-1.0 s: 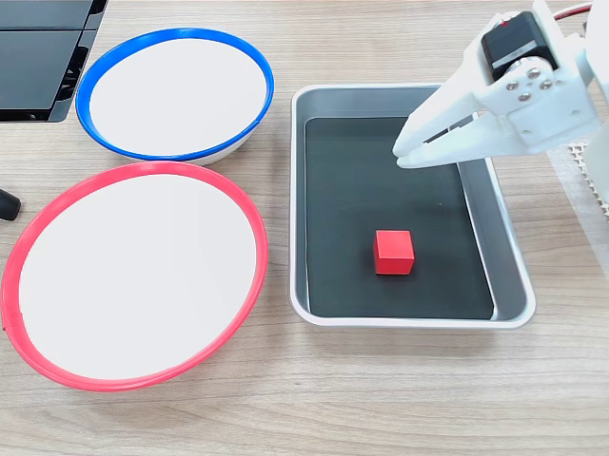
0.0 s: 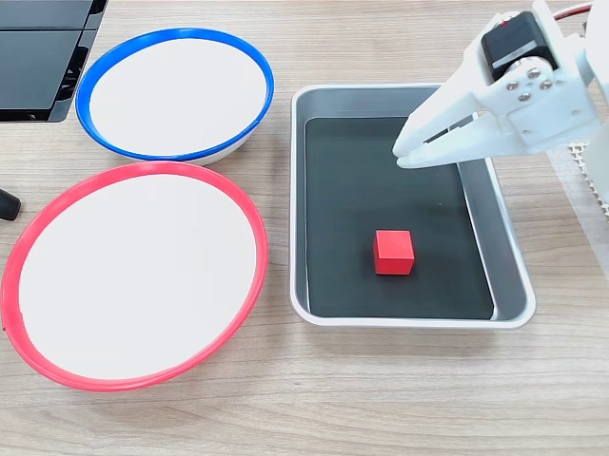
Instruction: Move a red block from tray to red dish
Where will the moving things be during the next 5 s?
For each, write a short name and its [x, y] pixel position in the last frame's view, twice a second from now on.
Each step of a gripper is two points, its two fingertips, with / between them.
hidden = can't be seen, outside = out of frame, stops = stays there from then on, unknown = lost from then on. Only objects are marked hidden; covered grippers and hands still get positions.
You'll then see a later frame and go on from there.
red block: [394, 252] [394, 252] [394, 252] [394, 252] [394, 252] [402, 240] [421, 210] [223, 172] [146, 253] [157, 279] [167, 280]
gripper: [401, 136]/[401, 136] [401, 136]/[401, 136] [413, 120]/[413, 120] [399, 170]/[376, 197] [409, 226]/[402, 271] [388, 236]/[390, 271] [408, 215]/[408, 230] [216, 147]/[203, 156] [93, 204]/[49, 226] outside [332, 48]/[332, 48]

